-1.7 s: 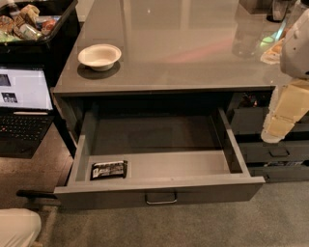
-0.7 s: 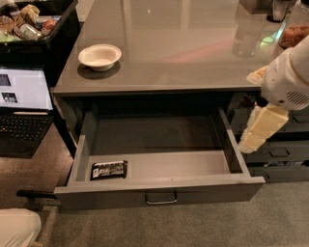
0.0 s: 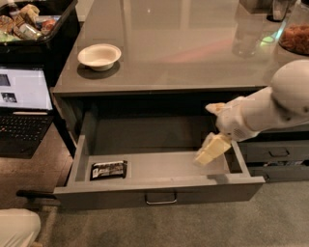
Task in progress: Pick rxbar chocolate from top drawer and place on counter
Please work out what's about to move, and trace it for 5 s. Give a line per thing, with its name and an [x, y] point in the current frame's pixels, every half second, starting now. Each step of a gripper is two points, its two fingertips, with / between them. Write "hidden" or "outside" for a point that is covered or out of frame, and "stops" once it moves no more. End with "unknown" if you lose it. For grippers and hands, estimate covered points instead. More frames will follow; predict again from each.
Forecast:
robot gripper with yellow fingers: [197, 163]/[207, 108] [195, 158]/[207, 103] [185, 155]/[198, 103] [171, 158]/[183, 108] [155, 167]/[165, 116] [138, 171]/[148, 119] [125, 173]/[136, 121] [115, 174]/[129, 123] [108, 177]/[123, 127] [103, 178]/[119, 130] [103, 177]/[118, 134]

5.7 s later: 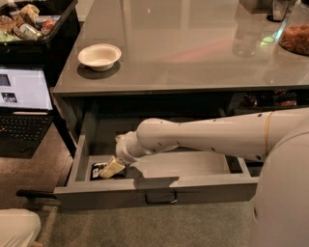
black rxbar chocolate bar: [109, 170] [111, 165] [112, 164] [113, 162] [117, 158] [124, 148] [132, 127] [140, 104] [139, 79] [138, 73] [141, 73]
robot gripper with yellow fingers: [103, 176]/[117, 138] [105, 170]/[115, 146] [107, 171]/[116, 147] [109, 167]/[115, 150] [113, 163]/[118, 148] [119, 154]/[124, 138] [127, 134]/[131, 117] [135, 112]/[139, 94] [136, 87]/[141, 69] [133, 79]/[138, 64] [134, 77]/[140, 64]

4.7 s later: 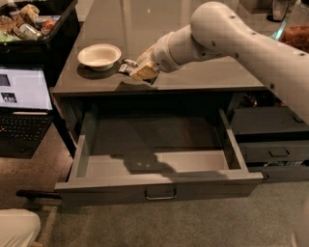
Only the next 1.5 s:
black rxbar chocolate bar: [138, 71] [142, 74] [144, 77] [145, 79]
robot gripper with yellow fingers: [132, 76]/[137, 62] [135, 78]/[141, 65] [135, 78]/[146, 63] [133, 79]/[152, 57]

